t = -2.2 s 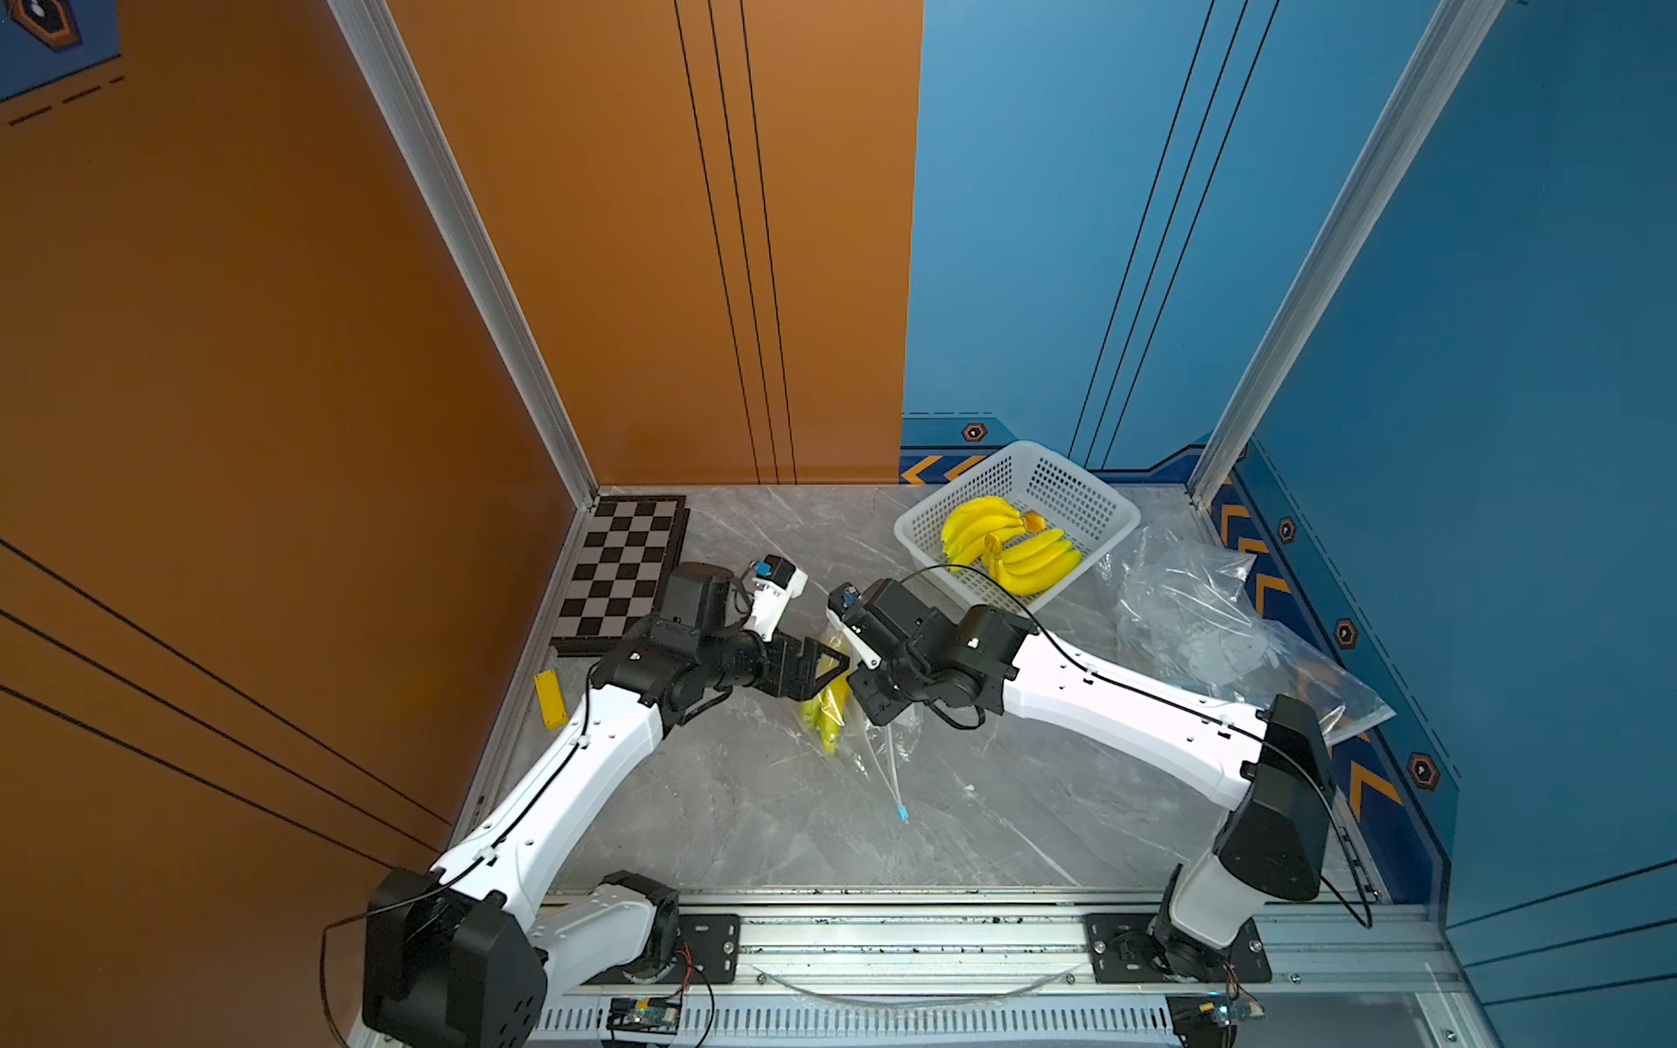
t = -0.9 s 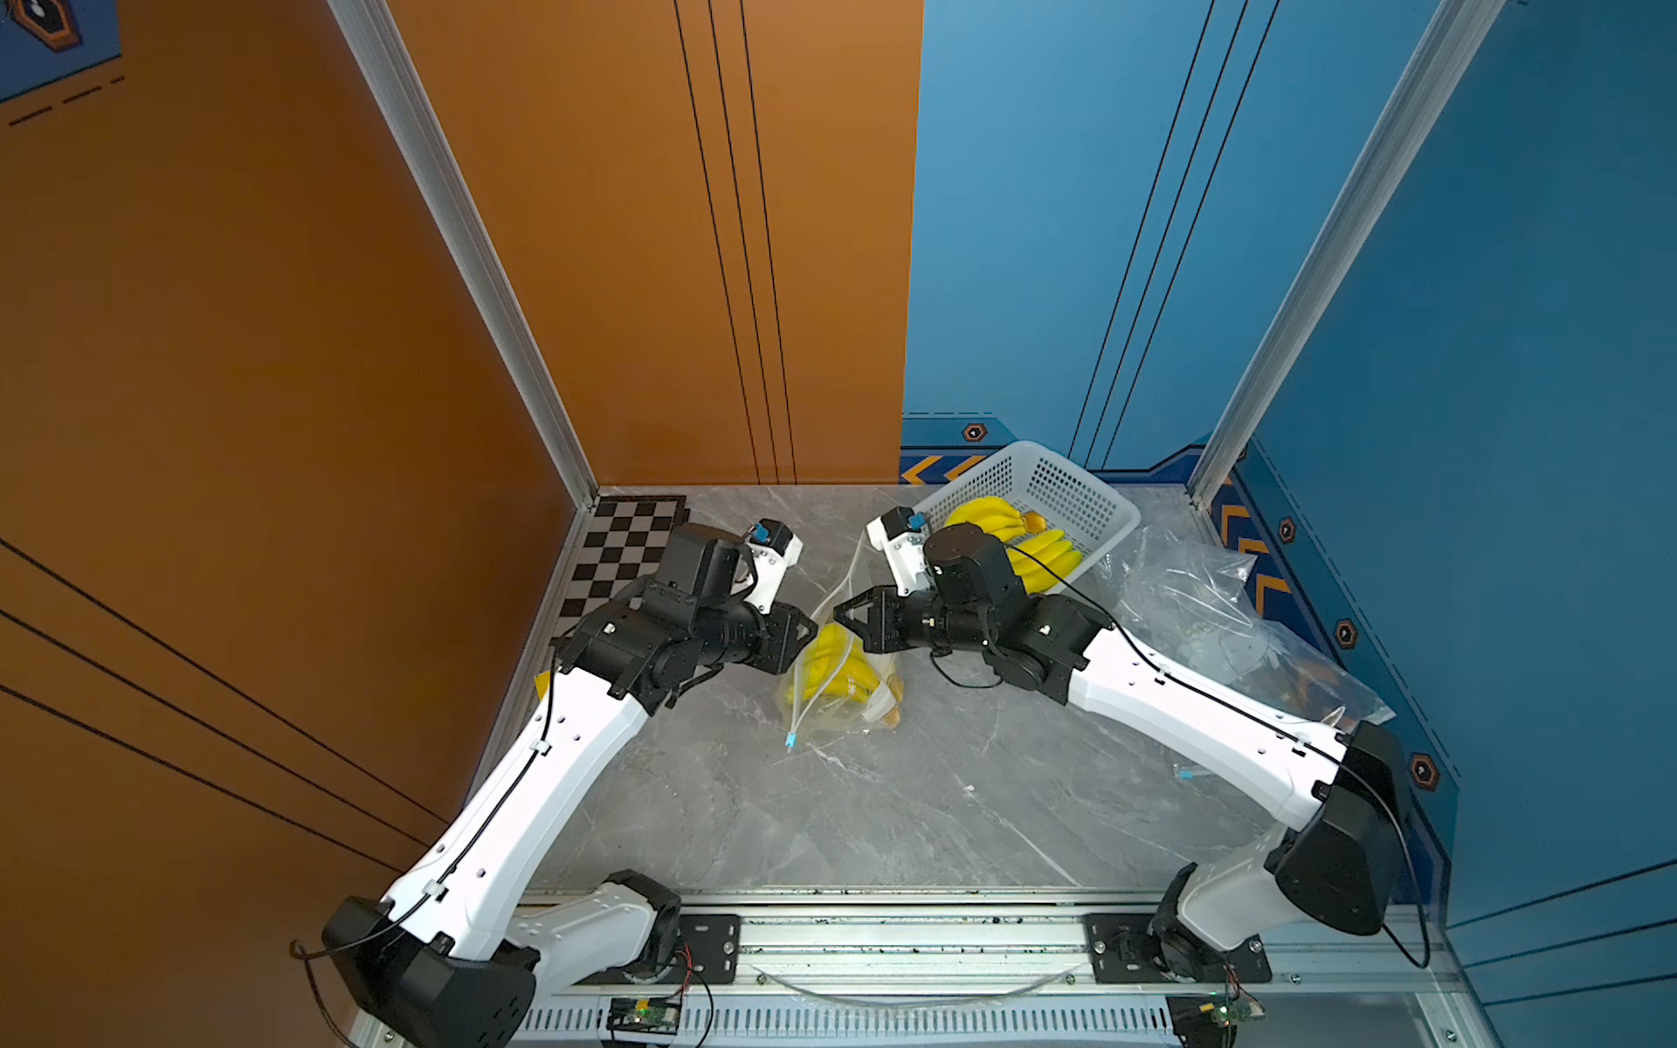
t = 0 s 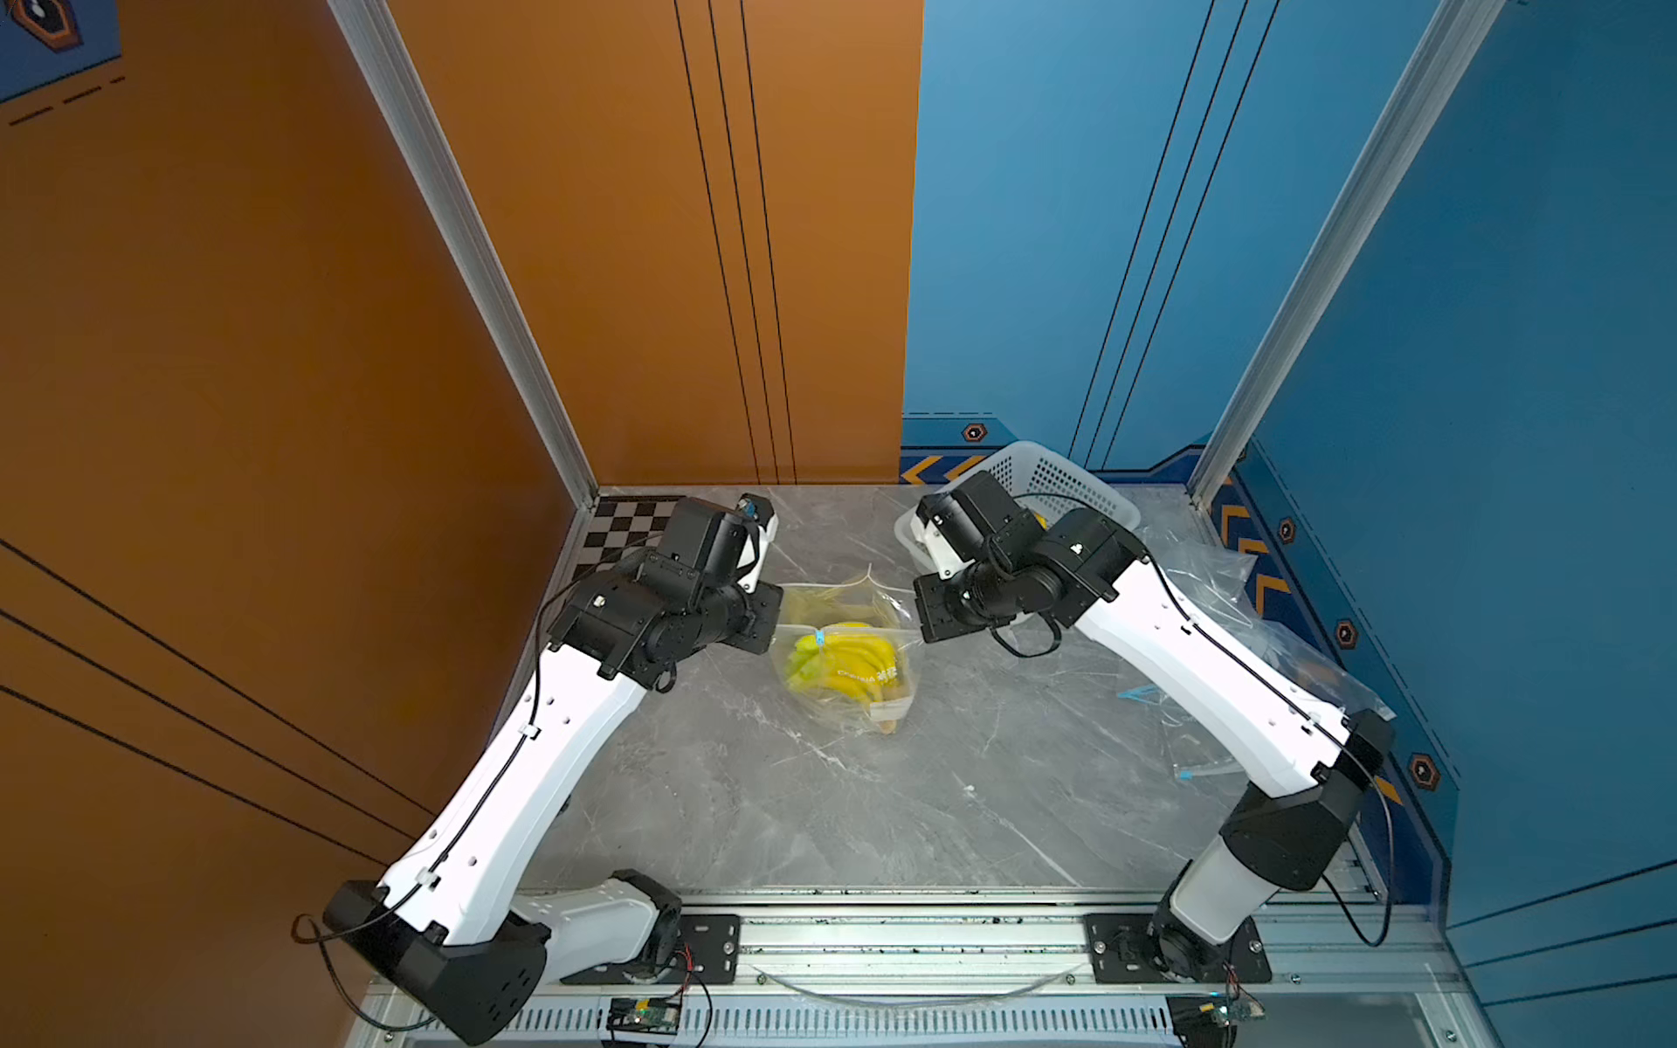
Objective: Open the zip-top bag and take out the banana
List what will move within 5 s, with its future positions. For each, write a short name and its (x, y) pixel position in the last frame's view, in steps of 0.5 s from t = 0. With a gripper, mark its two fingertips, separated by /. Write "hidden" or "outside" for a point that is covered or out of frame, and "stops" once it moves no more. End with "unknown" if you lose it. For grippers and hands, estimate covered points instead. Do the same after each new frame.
clear zip-top bag with blue slider: (846, 655) (878, 676) (871, 678) (870, 679) (877, 679) stops
yellow banana: (852, 647) (865, 671) (863, 671) (863, 669) (855, 671) (849, 673) stops
robot's left gripper: (757, 601)/(761, 603) (776, 601)/(839, 633) (799, 641)/(864, 663) (820, 651)/(821, 652) (839, 653)/(840, 653) (851, 651)/(853, 651) (855, 653)/(857, 653) (856, 654)/(858, 654) (854, 655)/(856, 655) (858, 656)/(859, 656) (864, 642)/(865, 642)
robot's right gripper: (923, 616)/(925, 616) (877, 624)/(878, 623) (879, 617)/(881, 616) (896, 619)/(897, 618) (915, 620)/(916, 619) (900, 609)/(967, 596) (865, 570)/(921, 579) (844, 641)/(882, 646) (846, 642)/(860, 644) (883, 584)/(922, 601) (881, 655)/(900, 662)

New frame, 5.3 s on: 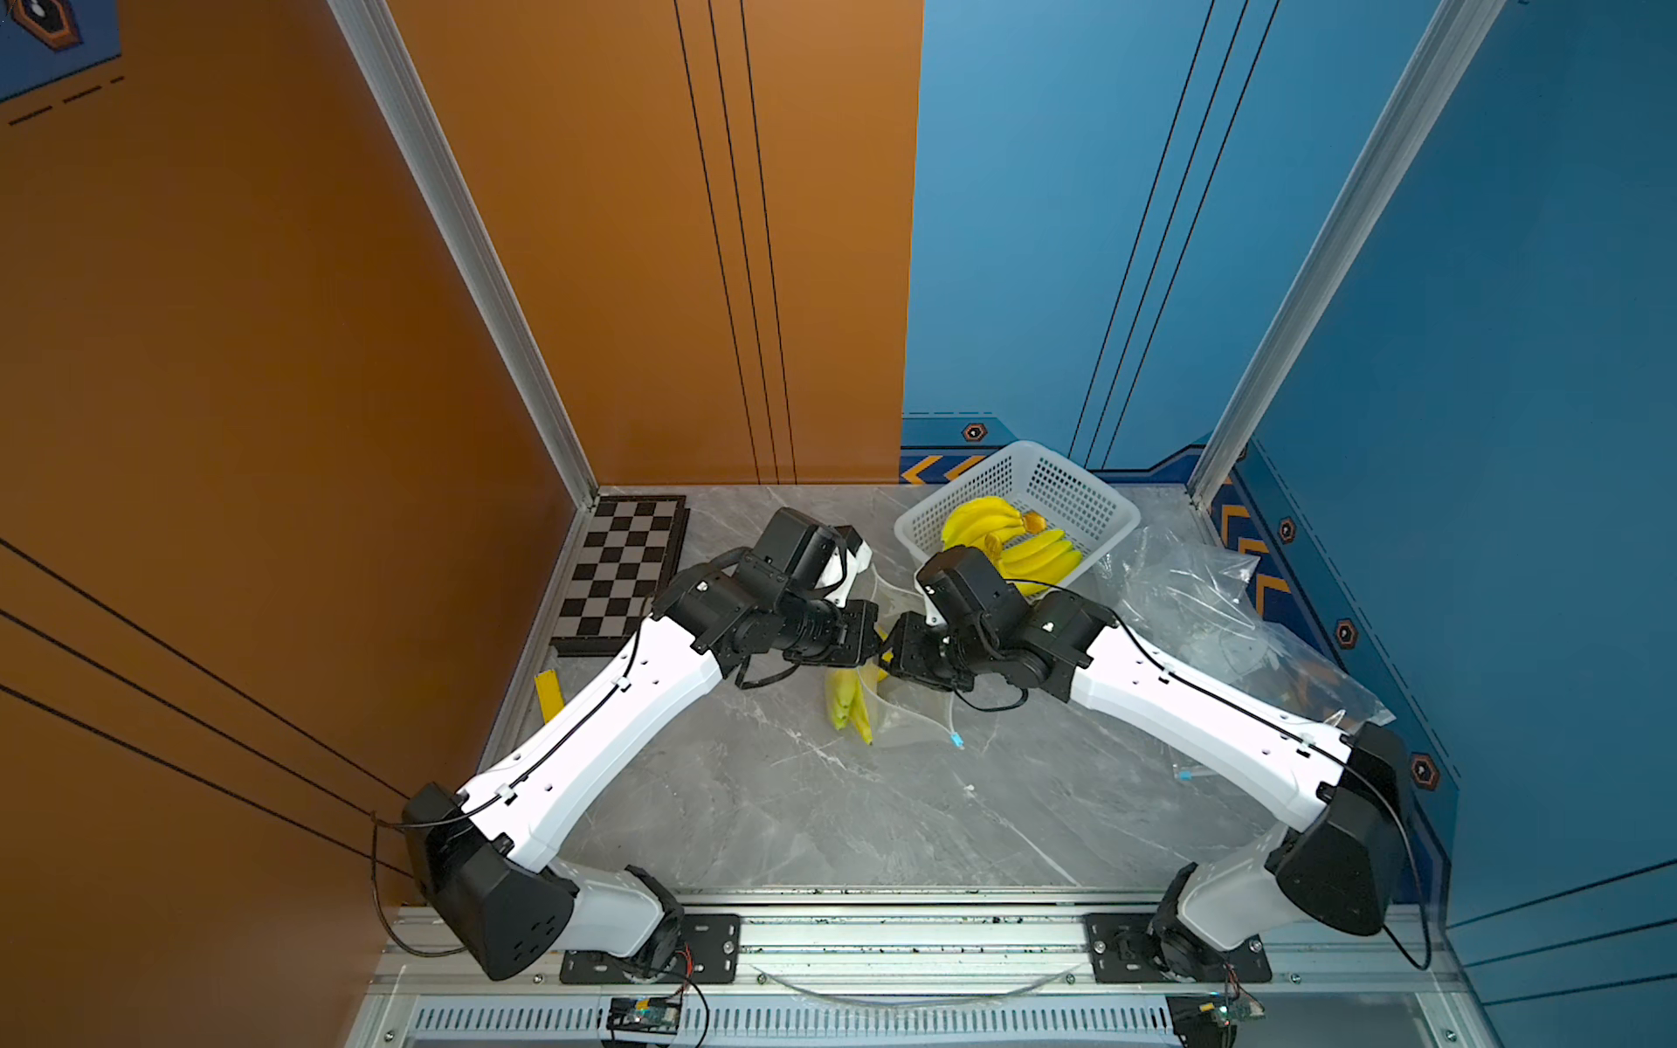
robot's left gripper: (880, 647)/(882, 647) (890, 650)/(892, 650) (797, 644)/(825, 635) (792, 717)/(816, 705) (793, 701)/(813, 688) (815, 674)/(832, 659) (828, 678)/(844, 665) (831, 680)/(847, 666) (830, 680)/(846, 666) (828, 672)/(844, 657) (812, 668)/(838, 646)
robot's right gripper: (875, 659)/(897, 666) (864, 678)/(897, 690) (874, 696)/(908, 708) (872, 705)/(900, 715) (867, 716)/(896, 724) (863, 701)/(893, 711) (860, 706)/(890, 716) (870, 697)/(900, 703) (853, 721)/(884, 724) (863, 721)/(880, 723) (887, 676)/(902, 681)

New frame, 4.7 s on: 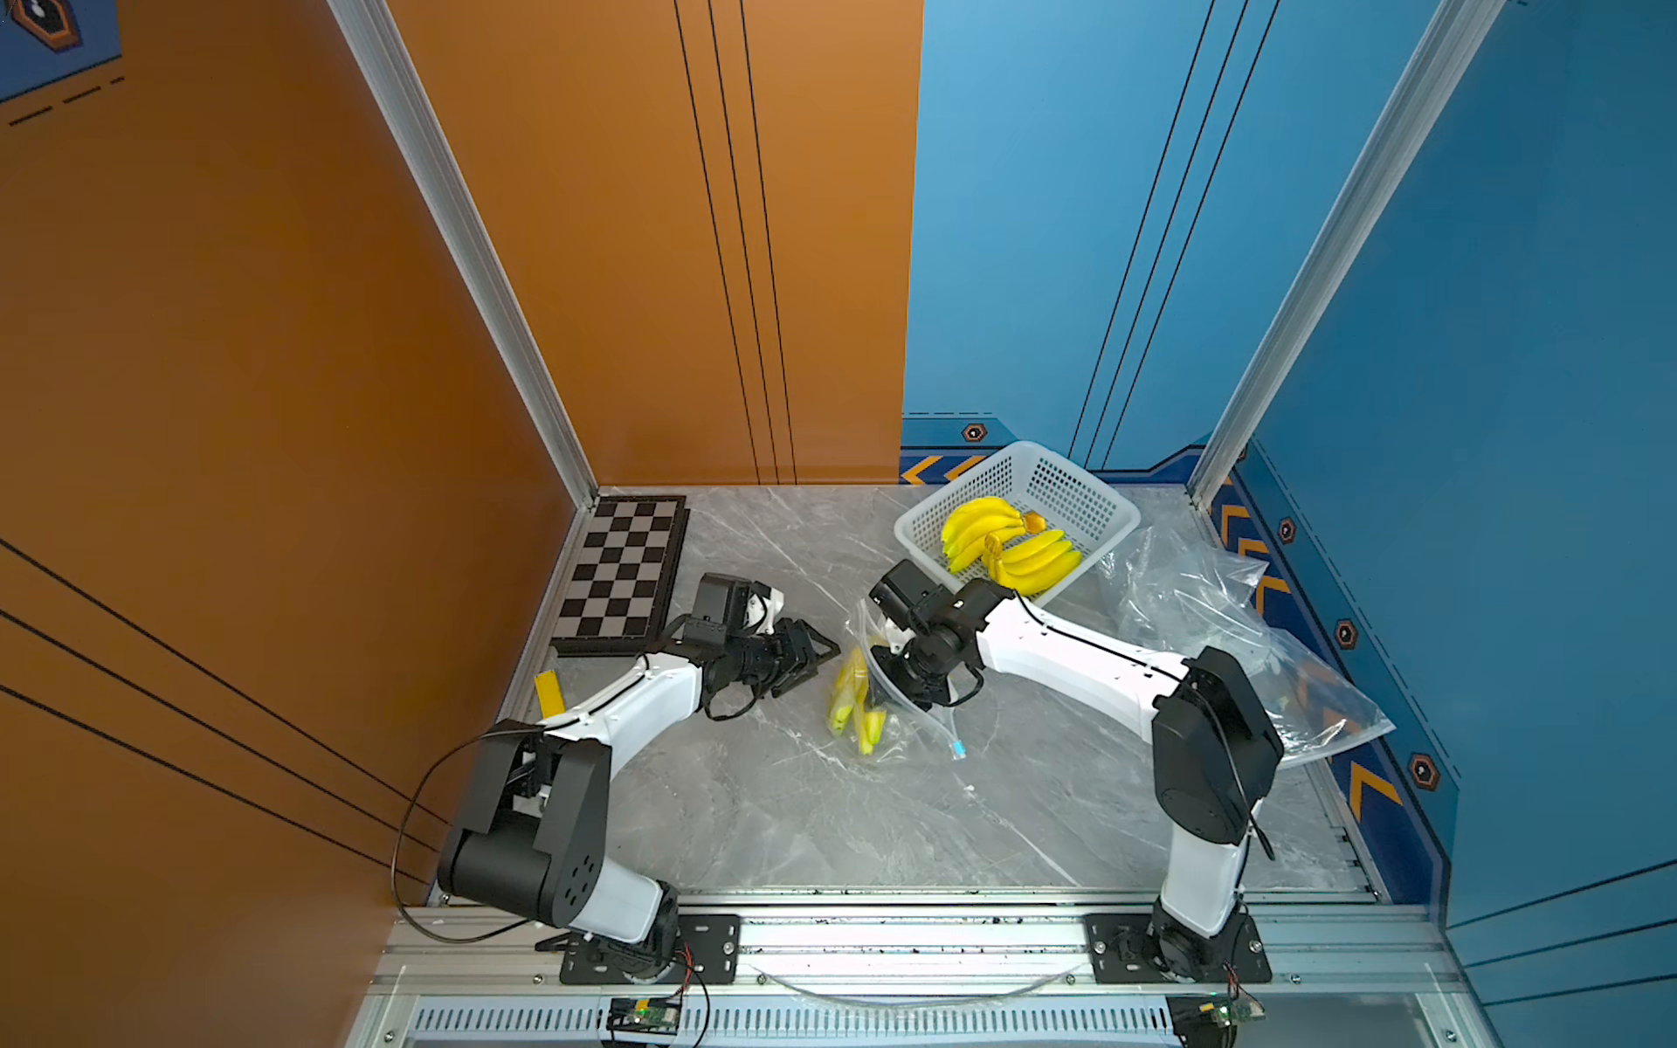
clear zip-top bag with blue slider: (891, 692) (922, 658) (924, 651) (926, 644) (928, 637) (923, 642) (918, 648) (910, 651) (887, 645) (862, 632) (871, 615)
yellow banana: (867, 705) (896, 658) (899, 647) (901, 637) (904, 626) (904, 634) (904, 641) (898, 645) (865, 640) (834, 648) (869, 626)
yellow banana: (846, 689) (878, 658) (883, 646) (888, 635) (894, 624) (893, 630) (892, 637) (885, 640) (859, 634) (852, 632) (873, 594)
robot's left gripper: (818, 669)/(839, 650) (810, 680)/(837, 655) (860, 604)/(891, 590) (857, 608)/(881, 603) (859, 615)/(862, 615) (844, 621)/(882, 618) (869, 623)/(899, 621) (869, 631)/(871, 631) (855, 614)/(857, 614) (845, 594)/(846, 594) (847, 590)/(849, 589)
robot's right gripper: (868, 707)/(885, 709) (902, 654)/(917, 660) (885, 644)/(899, 651) (875, 649)/(889, 655) (906, 624)/(920, 633) (897, 629)/(911, 637) (890, 633)/(903, 642) (915, 635)/(928, 645) (861, 640)/(871, 653) (849, 630)/(855, 642) (895, 479)/(893, 494)

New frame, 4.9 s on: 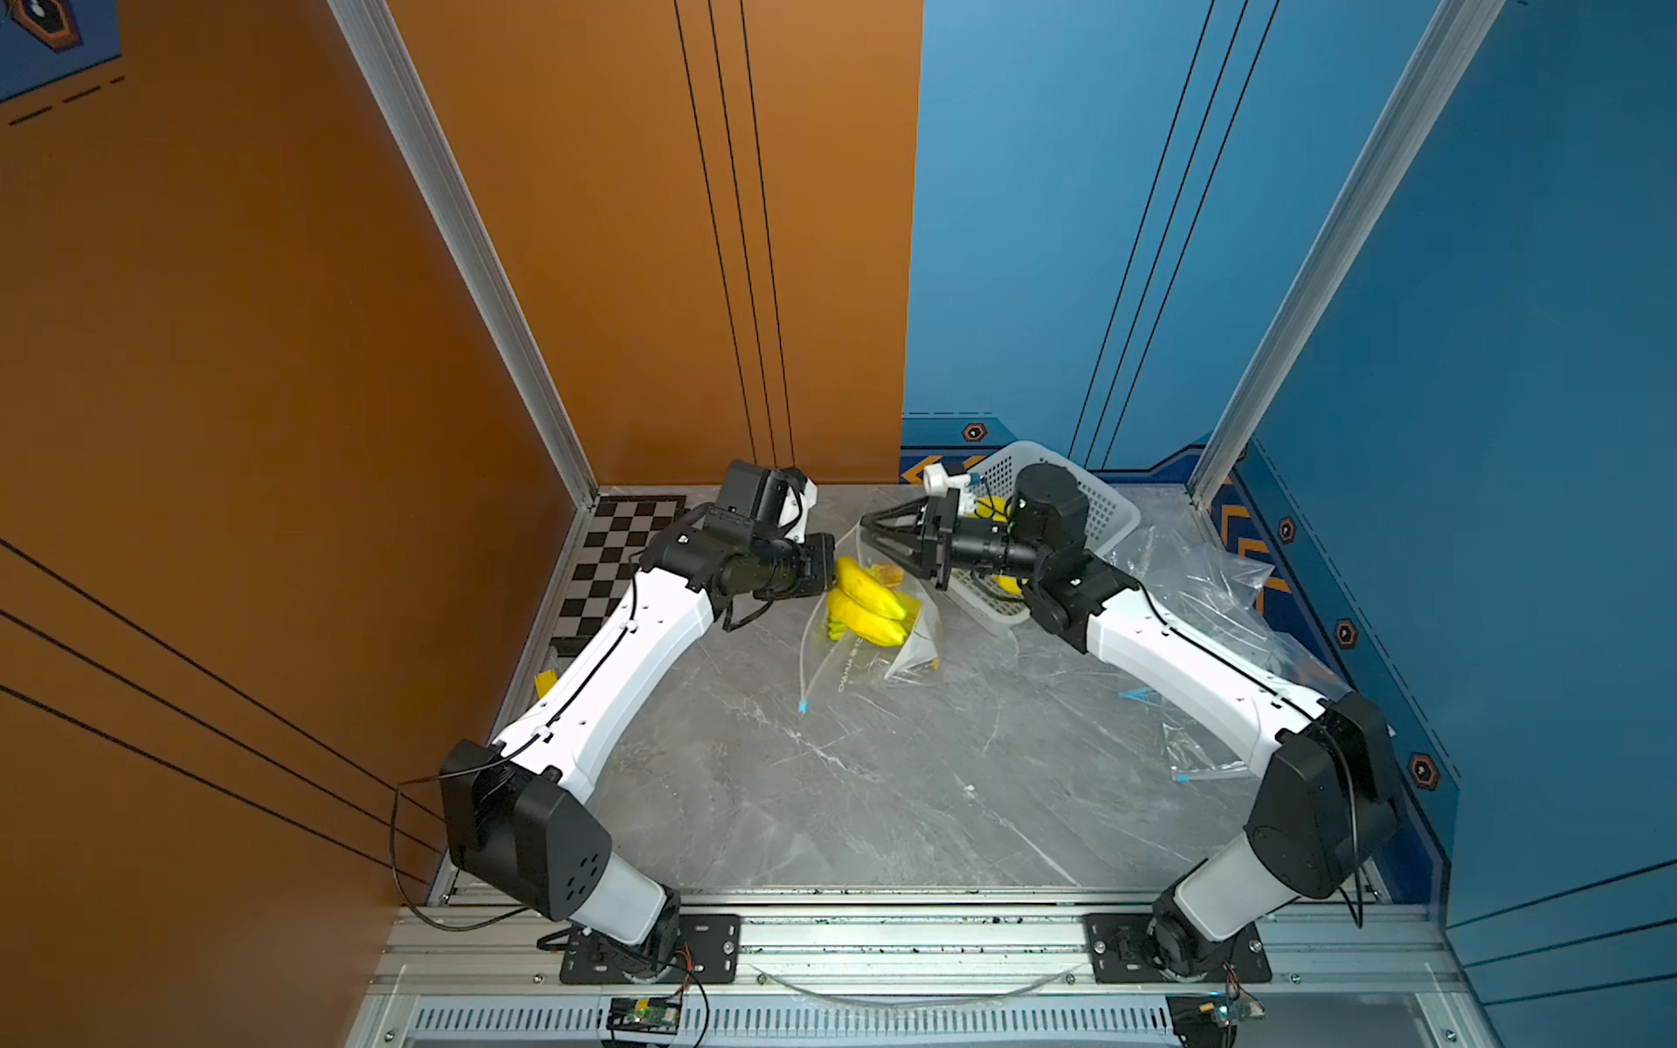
clear zip-top bag with blue slider: (870, 613) (875, 625) (879, 637) (880, 641) (880, 642) (880, 642) (883, 640) (889, 641) (897, 642) (905, 644) (912, 649)
yellow banana: (867, 621) (878, 648) (889, 676) (897, 696) (909, 706) (924, 699) (1016, 626) (1017, 583) (991, 551) (964, 520) (963, 517)
yellow banana: (873, 592) (875, 604) (877, 616) (880, 623) (880, 624) (880, 626) (885, 620) (884, 623) (883, 628) stops
white plastic basket: (1017, 527) (1017, 527) (1017, 527) (1017, 527) (1017, 527) (1017, 527) (1017, 531) (1005, 523) (990, 513) (975, 503) (974, 500)
robot's left gripper: (836, 572)/(838, 572) (841, 592)/(842, 591) (844, 595)/(846, 594) (844, 604)/(845, 603) (844, 606)/(846, 606) (842, 610)/(844, 610) (845, 604)/(847, 604) (889, 609)/(890, 608) (889, 610)/(890, 609) (899, 607)/(901, 607) (903, 609)/(904, 609)
robot's right gripper: (863, 521)/(864, 536) (903, 525)/(919, 547) (902, 756)/(966, 727) (890, 724)/(947, 694) (898, 695)/(918, 685) (905, 682)/(925, 674) (1031, 589)/(1051, 593) (1018, 537)/(1034, 545) (1016, 471)/(1039, 490) (926, 526)/(976, 543) (910, 657)/(929, 663)

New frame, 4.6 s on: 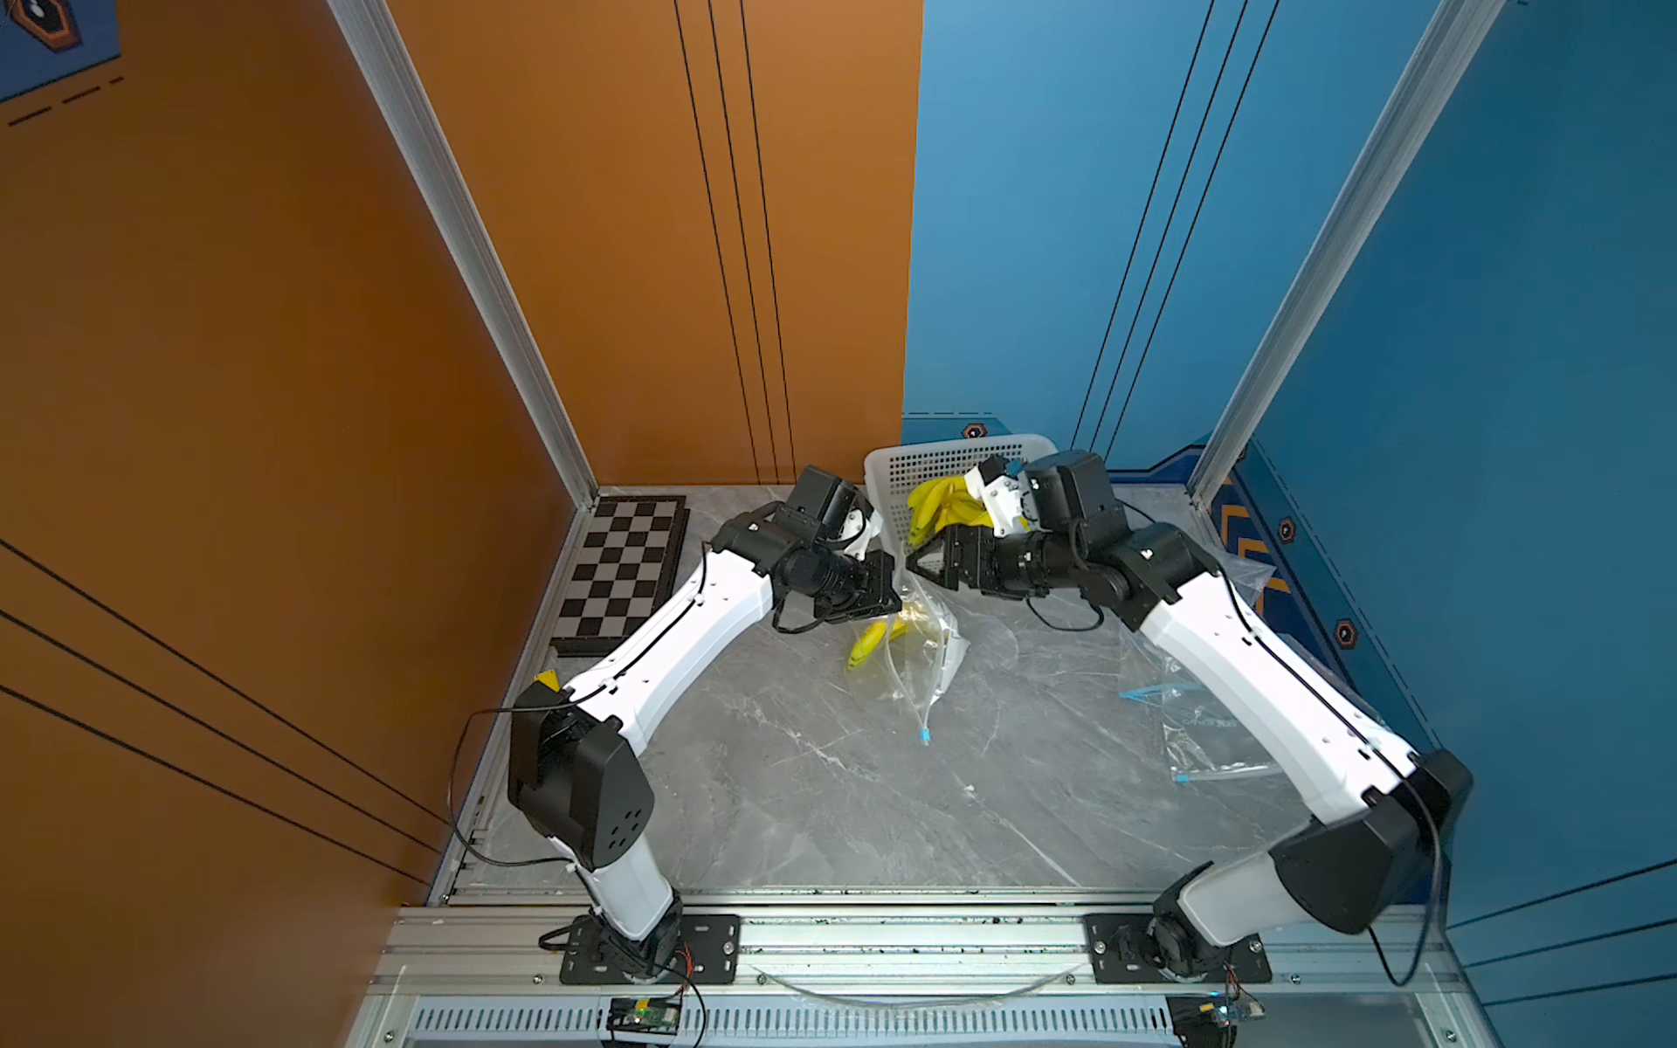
clear zip-top bag with blue slider: (907, 645) (913, 650) (920, 656) (924, 660) (921, 660) (920, 658) (929, 659) (933, 660) (928, 663) (941, 665) (943, 665)
yellow banana: (880, 634) (883, 640) (886, 645) (889, 650) (894, 650) (896, 650) (904, 648) (909, 647) (907, 647) (914, 663) (919, 667)
robot's left gripper: (900, 606)/(901, 606) (904, 610)/(906, 610) (914, 617)/(915, 617) (929, 617)/(930, 616) (918, 619)/(943, 612) (803, 615)/(854, 588) (845, 642)/(894, 621) (868, 649)/(900, 635) (872, 644)/(899, 632) (886, 651)/(912, 640) (885, 665)/(908, 656)
robot's right gripper: (910, 562)/(954, 572) (907, 652)/(926, 657) (930, 642)/(952, 649) (899, 662)/(921, 667) (922, 660)/(946, 670) (893, 658)/(919, 671) (914, 654)/(938, 671) (918, 654)/(944, 674) (912, 652)/(939, 674) (913, 639)/(939, 662) (911, 655)/(934, 675)

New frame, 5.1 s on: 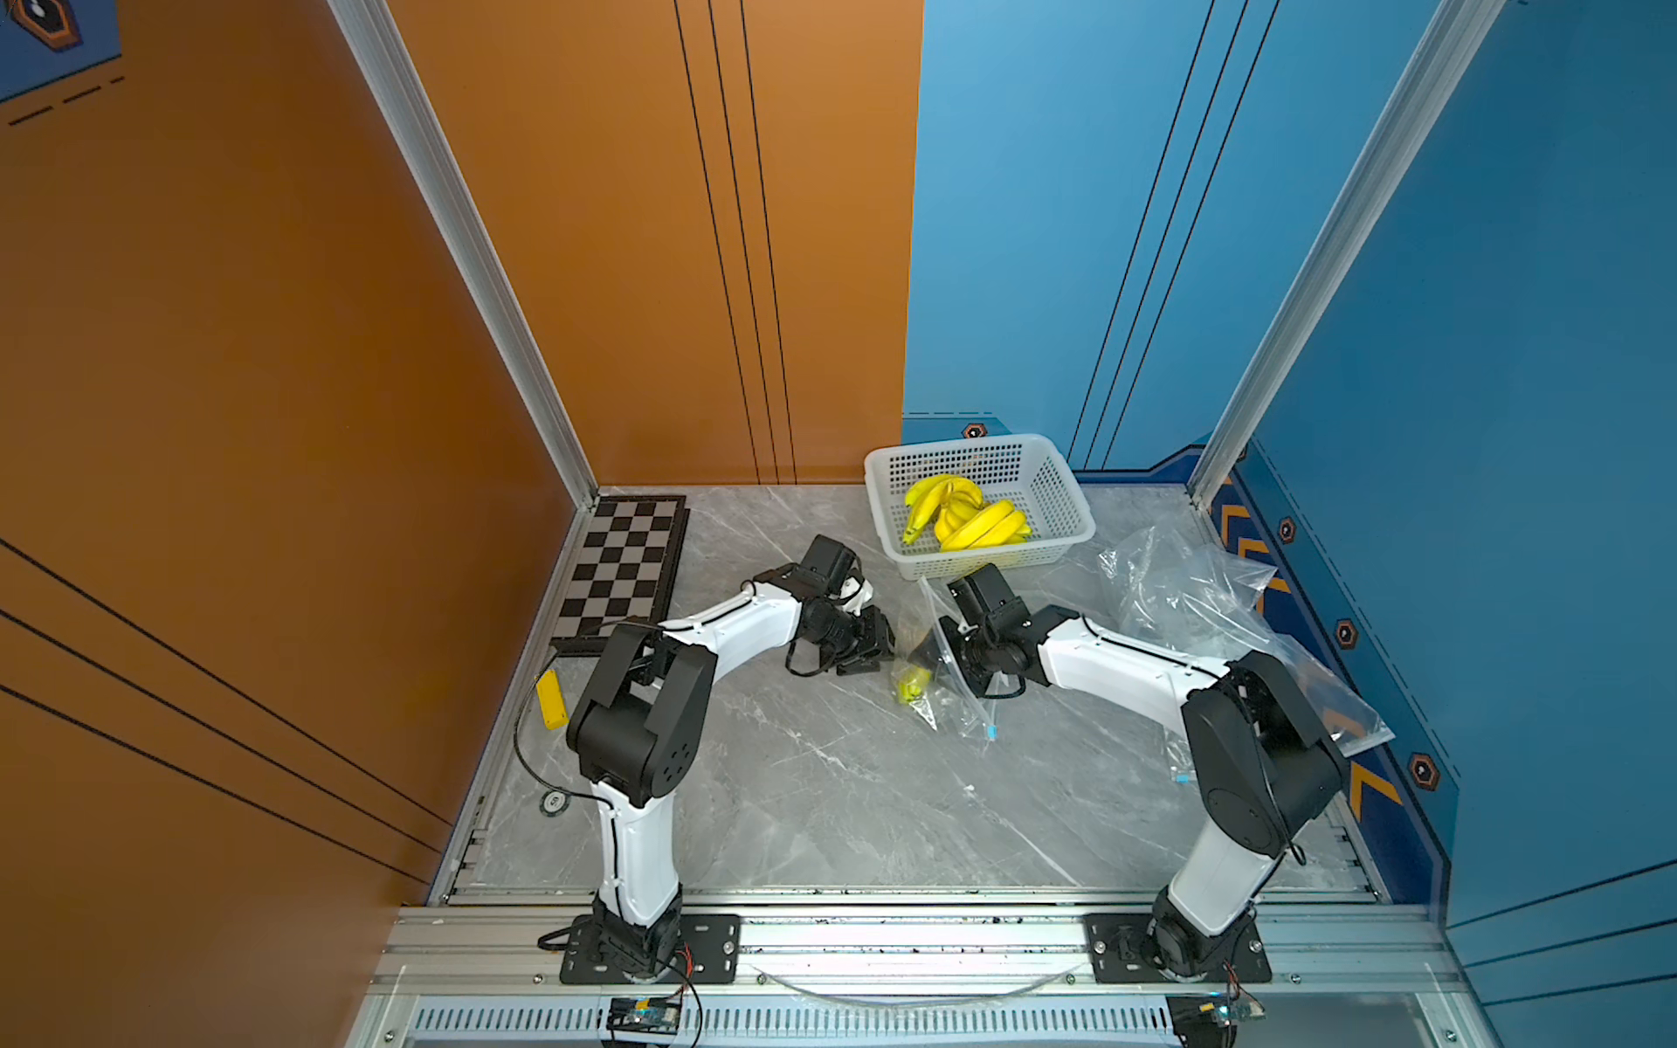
clear zip-top bag with blue slider: (943, 665) (951, 658) (972, 676) (976, 683) (976, 690) (975, 684) (972, 681) (963, 677) (968, 668) stops
yellow banana: (920, 668) (920, 660) (941, 686) (943, 690) (945, 695) (942, 689) (942, 683) (936, 679) stops
robot's left gripper: (880, 665)/(903, 655) (852, 651)/(897, 627) (907, 651)/(945, 627) (936, 650)/(954, 642) (951, 651)/(952, 651) (944, 634)/(945, 634) (943, 641)/(944, 641) (900, 637)/(931, 626) (816, 646)/(854, 608) (825, 663)/(863, 625) (831, 665)/(870, 629)
robot's right gripper: (911, 658)/(932, 676) (917, 646)/(933, 659) (933, 670)/(950, 682) (937, 685)/(958, 700) (940, 685)/(963, 701) (943, 680)/(976, 704) (933, 683)/(965, 705) (929, 679)/(948, 691) (940, 652)/(960, 665) (923, 665)/(948, 679) (919, 669)/(944, 683)

